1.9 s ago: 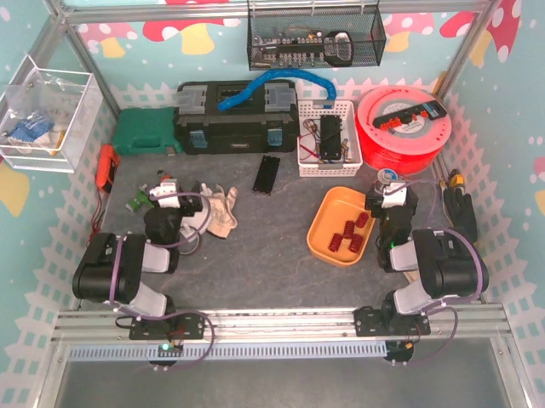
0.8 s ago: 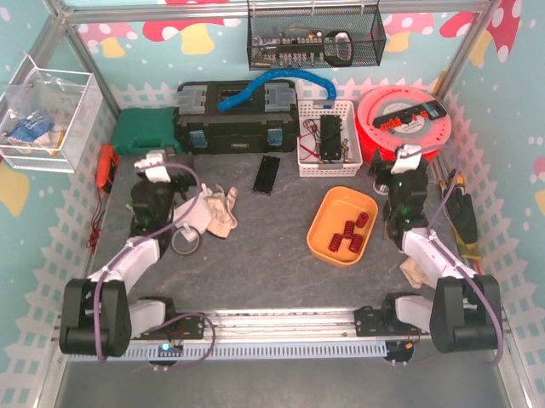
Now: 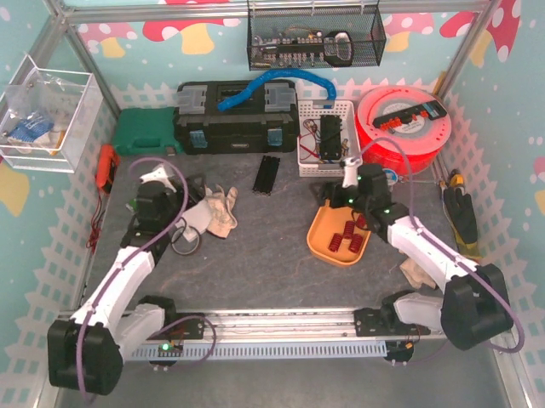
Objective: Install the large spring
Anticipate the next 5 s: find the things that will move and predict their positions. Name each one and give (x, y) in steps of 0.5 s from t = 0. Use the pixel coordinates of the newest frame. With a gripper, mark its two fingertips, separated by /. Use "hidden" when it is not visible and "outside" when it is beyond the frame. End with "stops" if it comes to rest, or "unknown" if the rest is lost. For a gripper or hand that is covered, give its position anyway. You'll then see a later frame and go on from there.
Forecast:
beige work glove: (219, 210) (219, 210) (219, 210) (219, 209) (220, 203) (225, 182) (233, 173) (237, 173) stops
robot's left gripper: (186, 186)/(203, 176) (206, 203)/(219, 199) (206, 204)/(222, 199) (211, 200)/(219, 197) (218, 193)/(219, 193) (224, 163)/(224, 162) (228, 157)/(229, 157) (221, 157)/(236, 151) (204, 180)/(220, 173) (194, 219)/(209, 209) (195, 238)/(204, 232)
robot's right gripper: (312, 185)/(338, 182) (294, 208)/(321, 195) (297, 202)/(325, 191) (299, 200)/(329, 189) (300, 199)/(330, 188) (302, 199)/(332, 189) (303, 200)/(333, 190) (303, 201)/(333, 190) (303, 201)/(333, 190) (295, 203)/(323, 189) (297, 203)/(325, 189)

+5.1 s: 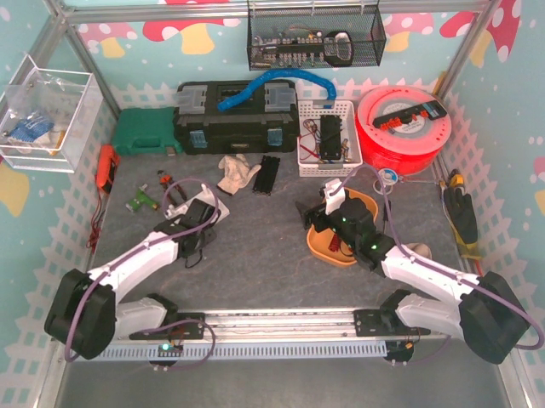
robot's left gripper: (195, 238)/(204, 232) (194, 238)/(203, 233) (196, 237)/(202, 234) (199, 234)/(201, 233) (202, 213)/(205, 211) (155, 198)/(157, 195) (130, 244)/(131, 241) (126, 250)/(129, 235) (132, 220)/(148, 193) (205, 188)/(227, 183) (213, 196)/(238, 196)
robot's right gripper: (297, 203)/(325, 189) (297, 203)/(325, 189) (298, 202)/(327, 189) (298, 202)/(327, 189) (299, 202)/(327, 189) (299, 202)/(328, 189) (299, 202)/(328, 190) (301, 202)/(330, 190) (303, 191)/(334, 190) (322, 211)/(339, 216) (330, 230)/(343, 235)

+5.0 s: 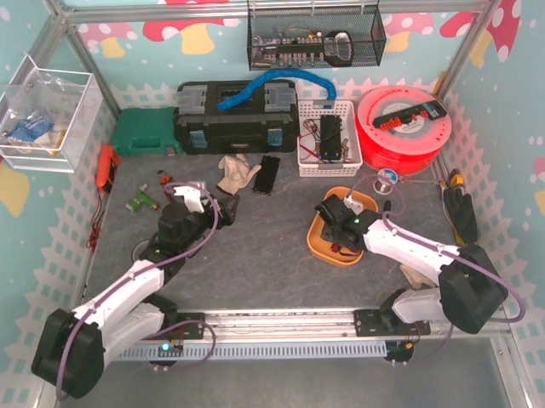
large red spring: (337, 243) hidden hidden hidden hidden (299, 213) (289, 217) (279, 221) (274, 224) (270, 222) (229, 199)
robot's left gripper: (213, 196)/(238, 197) (206, 192)/(230, 193) (203, 192)/(228, 192) (203, 194)/(229, 193) (203, 195)/(227, 194) (232, 196)/(244, 198) (264, 213)/(276, 218) (269, 219)/(280, 223) (273, 221)/(278, 223) (268, 217)/(274, 218) (225, 197)/(233, 196)
robot's right gripper: (330, 230)/(343, 234) (331, 240)/(343, 245) (331, 243)/(343, 247) (334, 240)/(343, 243) (323, 209)/(333, 209) (286, 227)/(294, 220) (272, 230)/(279, 221) (271, 227)/(278, 218) (270, 228)/(277, 220) (265, 225)/(283, 205) (276, 223)/(304, 199)

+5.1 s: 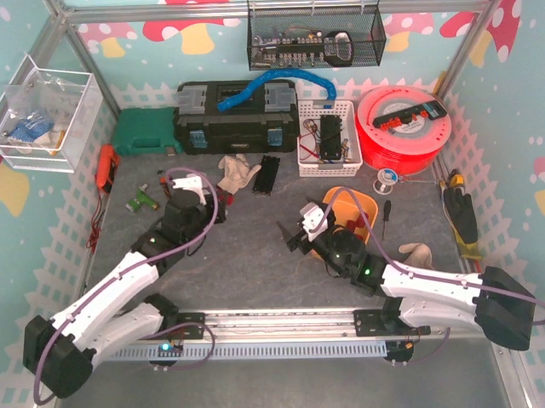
large red spring: (224, 196) hidden hidden hidden hidden hidden (201, 191) hidden hidden hidden hidden
robot's left gripper: (217, 194)/(225, 193) (187, 186)/(195, 182) (189, 180)/(197, 176) (192, 180)/(200, 177) (192, 181)/(200, 178) (194, 185)/(204, 182) (193, 177)/(211, 171) (226, 184)/(253, 185) (224, 188)/(252, 193) stops
robot's right gripper: (279, 222)/(307, 200) (289, 221)/(319, 202) (292, 221)/(322, 202) (292, 220)/(323, 202) (293, 219)/(324, 202) (294, 219)/(324, 202) (301, 208)/(333, 198) (329, 206)/(354, 211) (344, 223)/(353, 226) (341, 222)/(354, 226) (343, 225)/(356, 230)

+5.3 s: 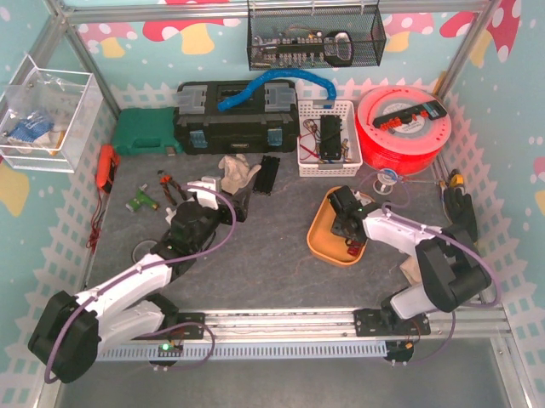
large red spring: hidden hidden hidden hidden (295, 209) (289, 213) (284, 217) (282, 220) (274, 219) hidden hidden
robot's left gripper: (221, 186)/(249, 191) (220, 185)/(249, 190) (219, 185)/(247, 190) (223, 179)/(248, 182) (246, 198)/(259, 201) (269, 207)/(283, 213) (276, 209)/(286, 213) (280, 214)/(287, 216) (276, 215)/(282, 217) (222, 191)/(230, 190) (169, 199)/(176, 193)
robot's right gripper: (341, 227)/(354, 232) (341, 228)/(349, 230) (340, 213)/(349, 215) (330, 187)/(339, 186) (292, 211)/(299, 203) (282, 219)/(288, 210) (278, 223)/(284, 214) (278, 224)/(284, 216) (273, 228)/(285, 210) (278, 219)/(303, 195) (284, 214)/(312, 194)

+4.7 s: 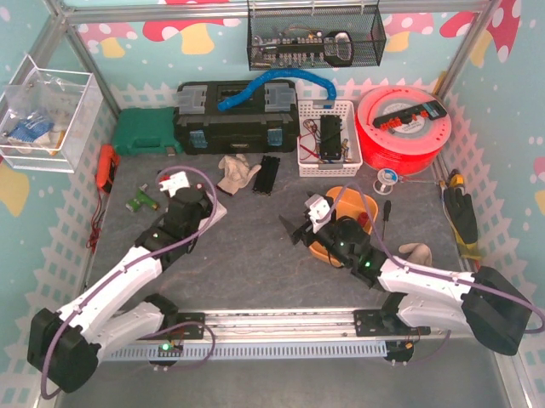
robot's left gripper: (194, 193)/(202, 189) (161, 201)/(167, 195) (154, 207)/(160, 200) (156, 206)/(162, 199) (159, 207)/(165, 200) (160, 209)/(167, 201) (158, 206)/(168, 195) (179, 195)/(202, 179) (223, 200)/(246, 200) (215, 196)/(240, 199) (212, 195)/(238, 198)
robot's right gripper: (281, 216)/(307, 194) (285, 214)/(313, 194) (285, 214)/(313, 194) (285, 214)/(314, 194) (285, 214)/(314, 194) (286, 214)/(314, 194) (288, 213)/(317, 195) (303, 197)/(334, 190) (350, 198)/(375, 204) (353, 207)/(371, 213) (352, 209)/(370, 216)

